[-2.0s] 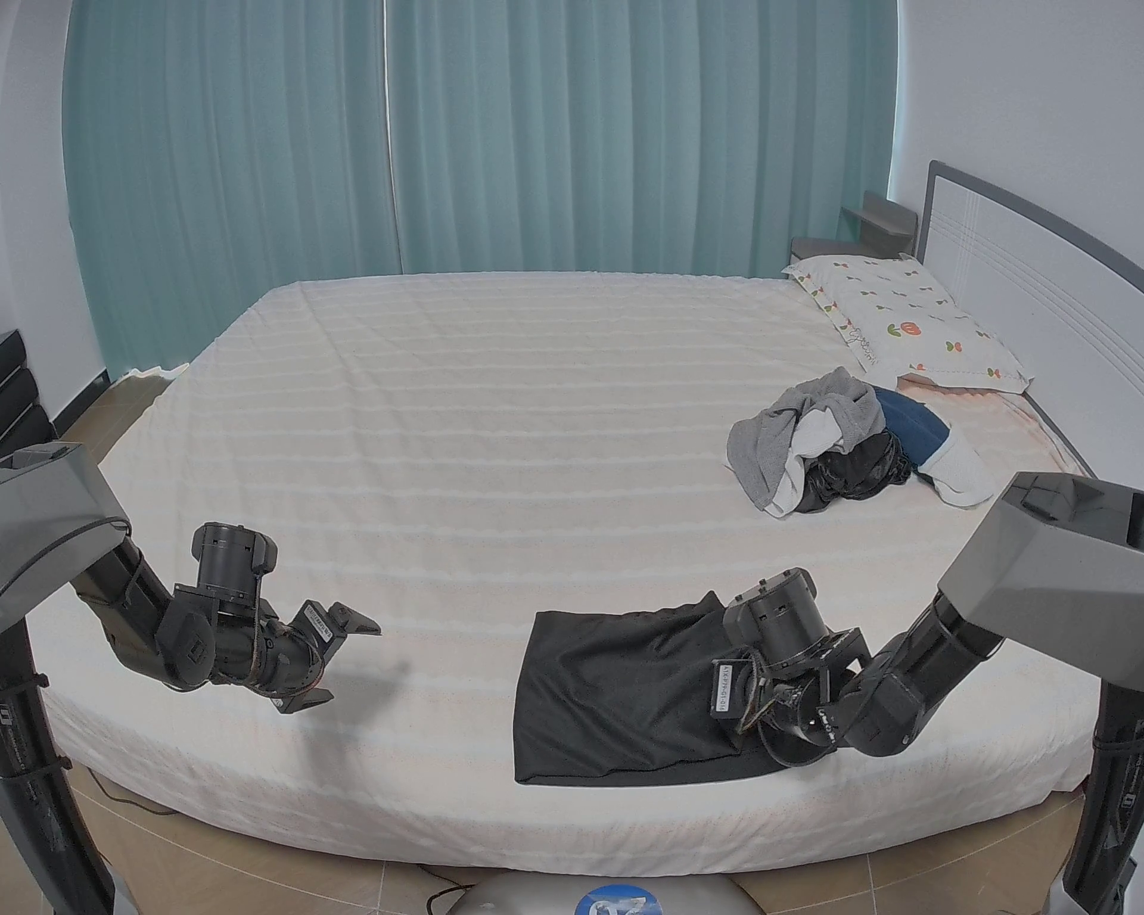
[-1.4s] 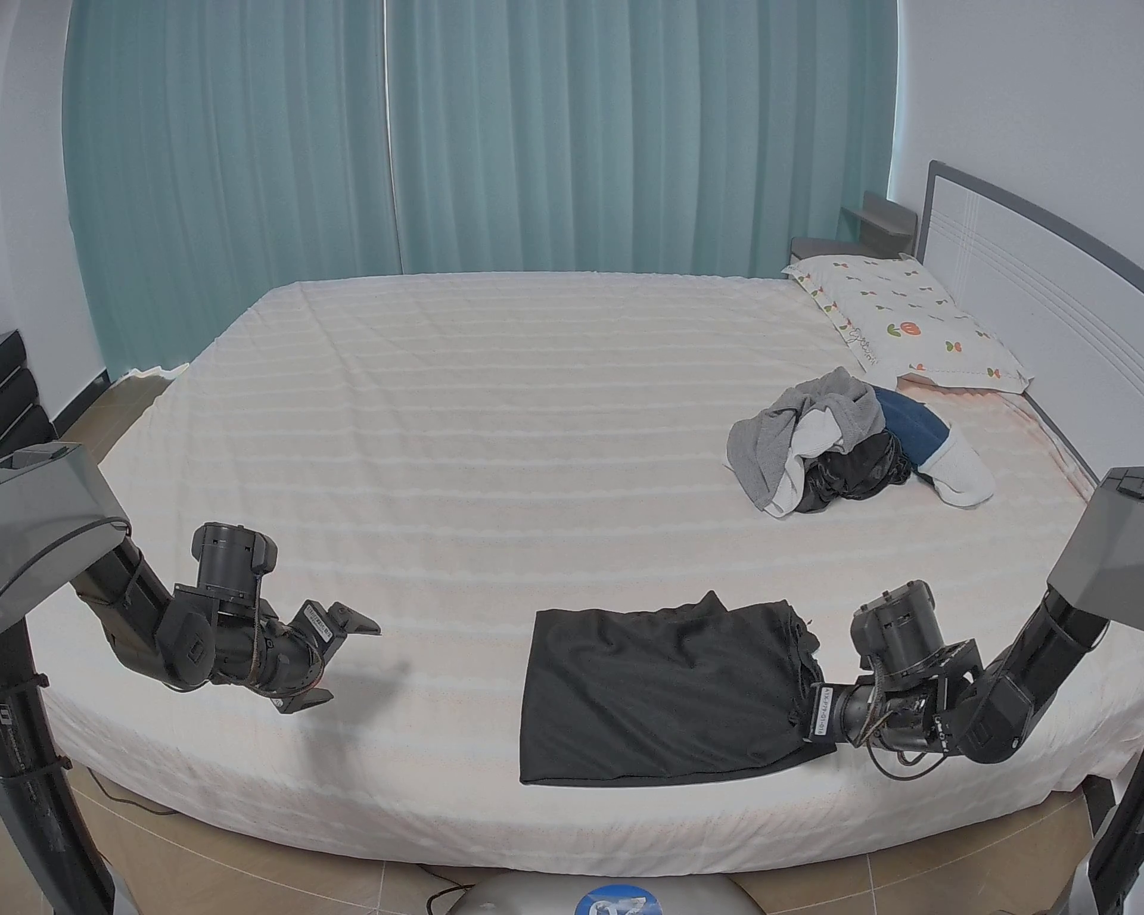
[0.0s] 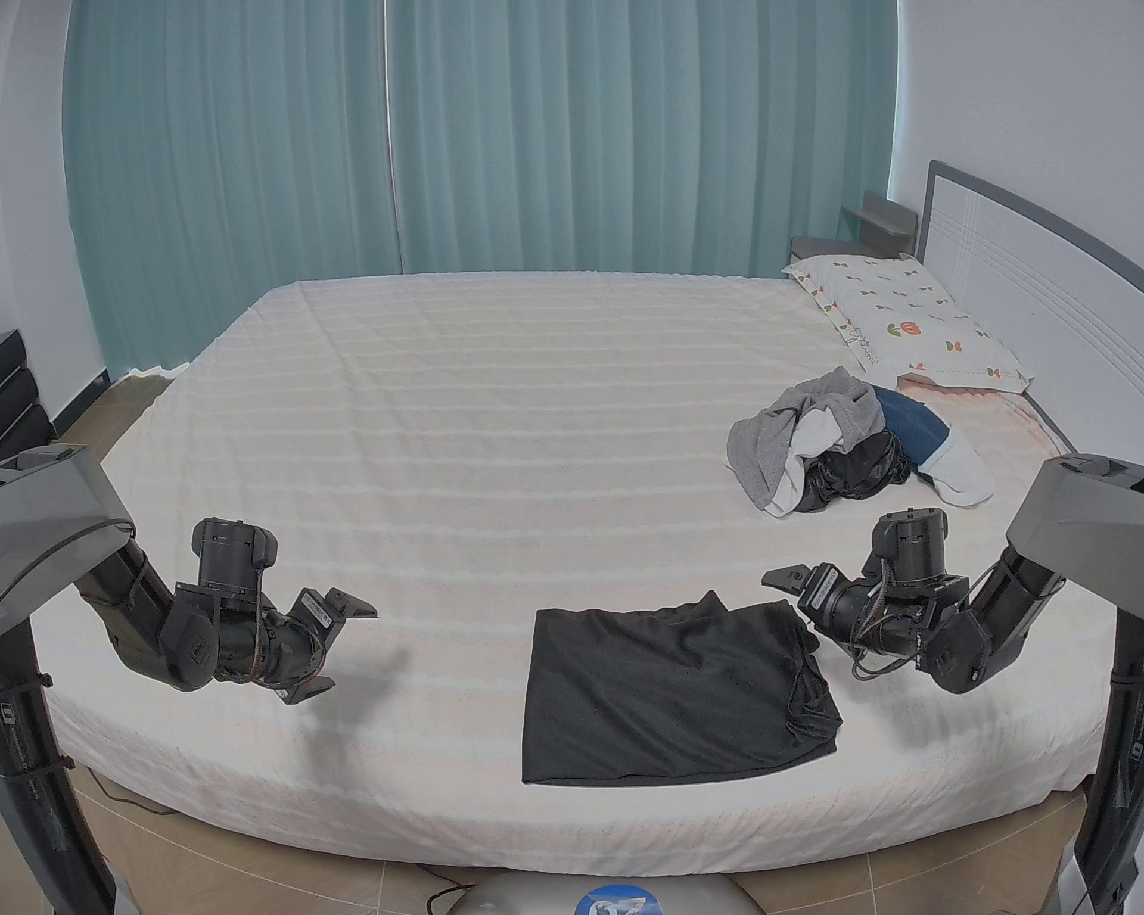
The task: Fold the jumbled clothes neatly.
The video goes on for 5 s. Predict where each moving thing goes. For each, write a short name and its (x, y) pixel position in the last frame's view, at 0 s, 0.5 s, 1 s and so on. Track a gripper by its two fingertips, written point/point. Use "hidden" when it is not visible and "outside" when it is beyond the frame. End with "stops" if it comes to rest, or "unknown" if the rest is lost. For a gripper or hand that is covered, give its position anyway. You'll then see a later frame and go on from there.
black folded garment: (674, 693) (674, 693) (676, 692) (679, 690) (681, 690) (681, 690) (682, 691) (685, 692) (687, 704) (690, 723) (690, 725)
robot's right gripper: (767, 570)/(816, 616) (764, 596)/(780, 611) (793, 594)/(795, 597) (806, 593)/(810, 597) (795, 592)/(833, 641) (789, 677)/(841, 697) (826, 713)/(829, 713) (817, 714)/(850, 716) (806, 604)/(847, 637) (793, 591)/(828, 631) (821, 605)/(823, 607)

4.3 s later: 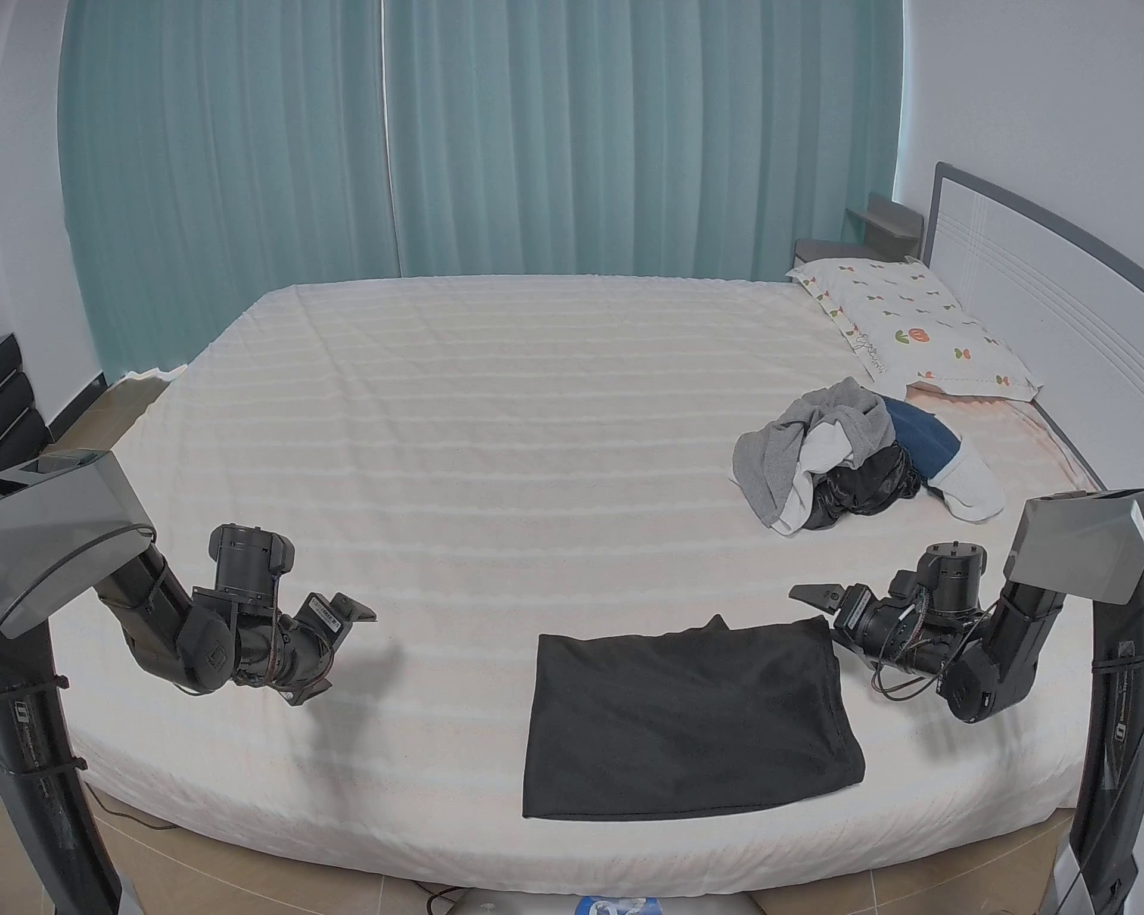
black folded garment: (690, 722) (690, 724) (690, 726) (690, 727) (688, 718) (683, 672) (676, 668) (624, 672) (604, 677) stops
robot's left gripper: (330, 680)/(374, 617) (332, 680)/(376, 617) (332, 680)/(376, 617) (332, 680)/(376, 617) (332, 682)/(375, 618) (336, 672)/(378, 606) (355, 657)/(395, 589) (373, 660)/(418, 595) (387, 675)/(452, 635) (426, 672)/(490, 639) (432, 675)/(494, 643)
robot's right gripper: (794, 587)/(830, 627) (816, 608)/(820, 613) (826, 604)/(828, 607) (812, 591)/(842, 633) (823, 591)/(851, 641) (821, 591)/(850, 641) (824, 587)/(851, 636) (821, 590)/(847, 640) stops

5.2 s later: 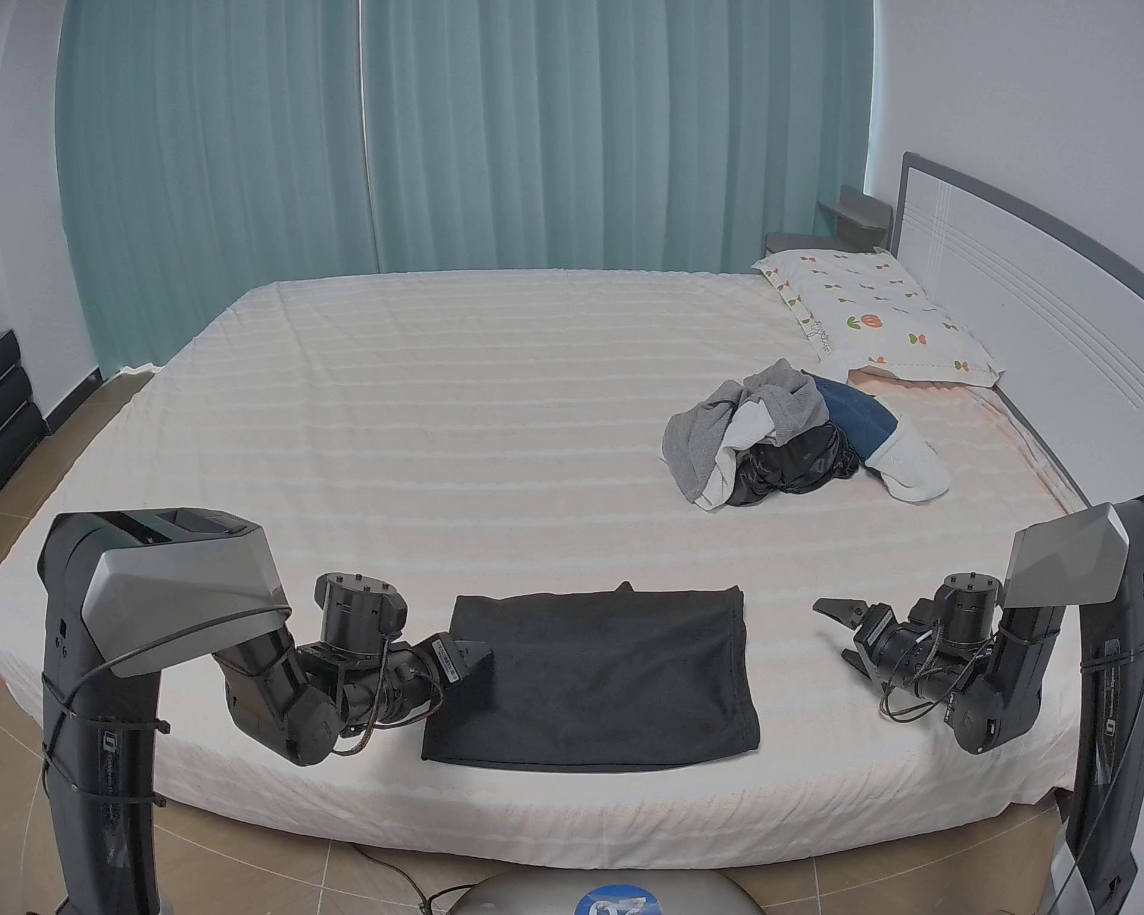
black folded garment: (595, 679) (585, 679) (574, 679) (562, 679) (558, 679) (559, 679) (559, 679) (561, 689) stops
robot's left gripper: (446, 670)/(481, 652) (446, 658)/(450, 655) (434, 654)/(438, 651) (417, 652)/(421, 649) (415, 651)/(419, 648) (413, 652)/(417, 649) (414, 653)/(418, 650) (416, 664)/(423, 660) (383, 669)/(439, 625) (319, 600)/(382, 559) (235, 549)/(303, 508)
robot's right gripper: (819, 599)/(845, 648) (819, 600)/(845, 648) (820, 600)/(845, 648) (820, 599)/(846, 648) (820, 600)/(845, 648) (820, 600)/(845, 648) (820, 600)/(845, 648) (819, 600)/(845, 648) (821, 599)/(845, 647) (825, 588)/(849, 638) (864, 551)/(893, 599)

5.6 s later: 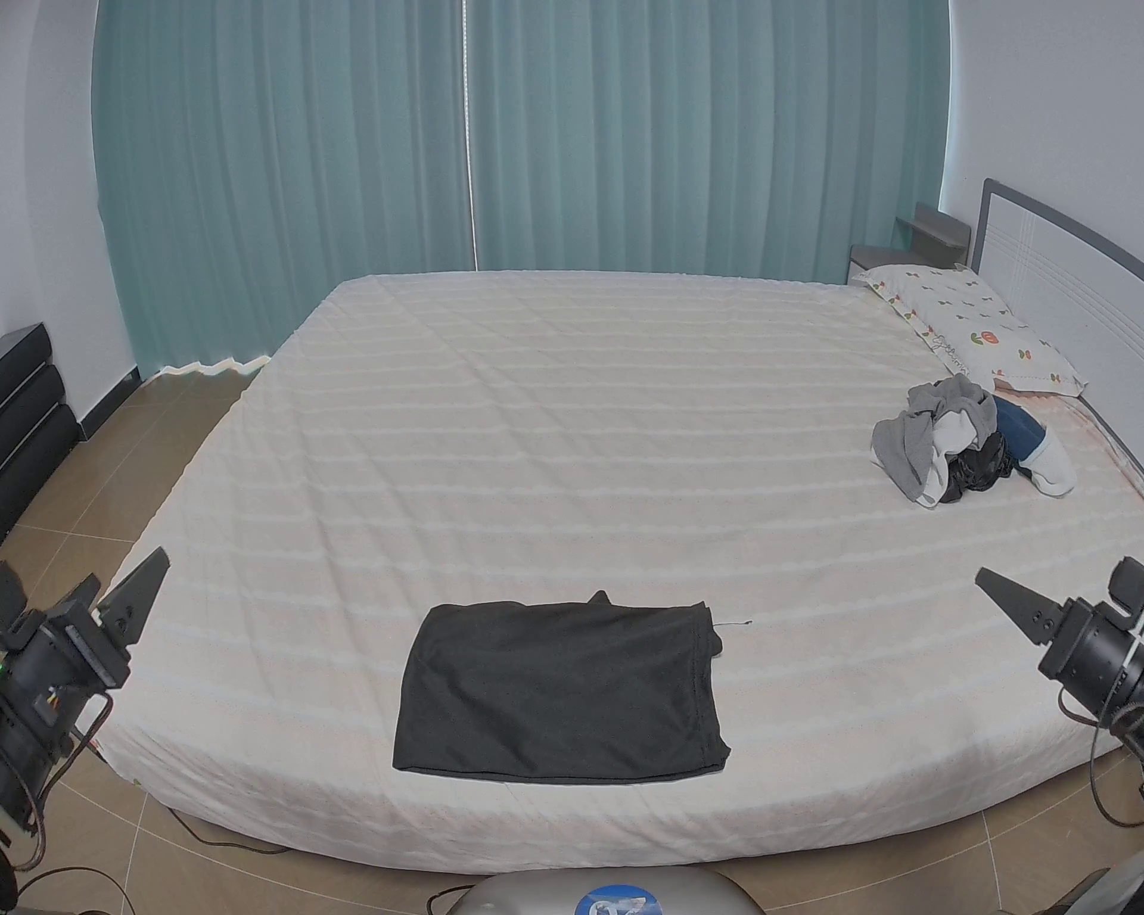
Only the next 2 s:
robot's left gripper: (90, 583)/(155, 559) (5, 650)/(64, 653) outside/(51, 734) (35, 743)/(117, 790) (52, 760)/(130, 801)
robot's right gripper: (990, 570)/(1022, 588) (1042, 737)/(1081, 707) (1073, 774)/(1132, 719) (1079, 766)/(1133, 724) (1079, 765)/(1137, 728)

